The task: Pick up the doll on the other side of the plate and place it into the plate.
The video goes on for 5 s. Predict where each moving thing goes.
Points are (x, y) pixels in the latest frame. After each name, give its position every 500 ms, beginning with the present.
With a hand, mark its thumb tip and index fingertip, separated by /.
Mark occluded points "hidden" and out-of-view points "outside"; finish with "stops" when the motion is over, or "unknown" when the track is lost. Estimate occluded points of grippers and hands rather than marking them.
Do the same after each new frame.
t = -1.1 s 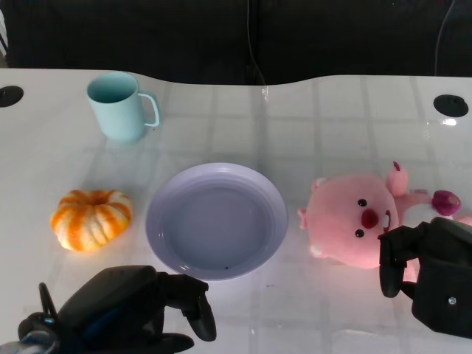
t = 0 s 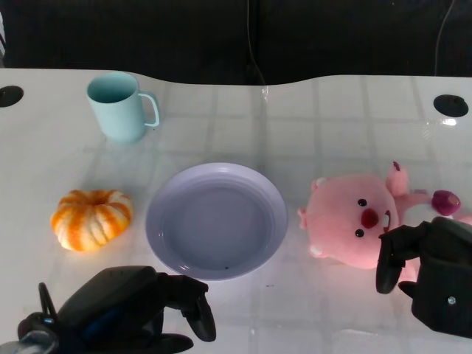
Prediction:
pink plush doll: (382, 221) (382, 221) (382, 221) (382, 219) (383, 207) (379, 197) (374, 195) (355, 187) (300, 174) (218, 170) (198, 199)
left robot hand: (190, 343)/(209, 339) (190, 342)/(209, 338) (190, 342)/(209, 337) (192, 341)/(211, 337) (194, 342)/(212, 338) (194, 343)/(213, 339) (194, 345)/(213, 342) (194, 348)/(212, 344) (194, 351)/(213, 348) (201, 353)/(220, 352) (203, 353)/(222, 353)
right robot hand: (400, 285)/(383, 291) (402, 274)/(389, 245) (404, 264)/(396, 200) (407, 252)/(403, 178) (405, 231)/(407, 184) (401, 216)/(404, 176) (399, 212)/(398, 177) (384, 204)/(379, 168) (332, 190)/(323, 152) (254, 176)/(244, 143) (236, 196)/(219, 160)

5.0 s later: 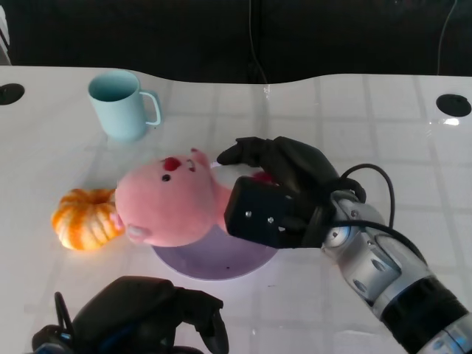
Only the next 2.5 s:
pink plush doll: (198, 199) (204, 203) (209, 206) stops
left robot hand: (203, 353)/(222, 353) (202, 353)/(221, 351) (201, 352)/(220, 349) (196, 350)/(214, 346) (188, 351)/(206, 349) (187, 353)/(206, 353)
right robot hand: (236, 196)/(219, 160) (270, 206)/(251, 166) (310, 225)/(288, 188) (363, 275)/(342, 272) (382, 308)/(367, 319) (388, 313)/(373, 323)

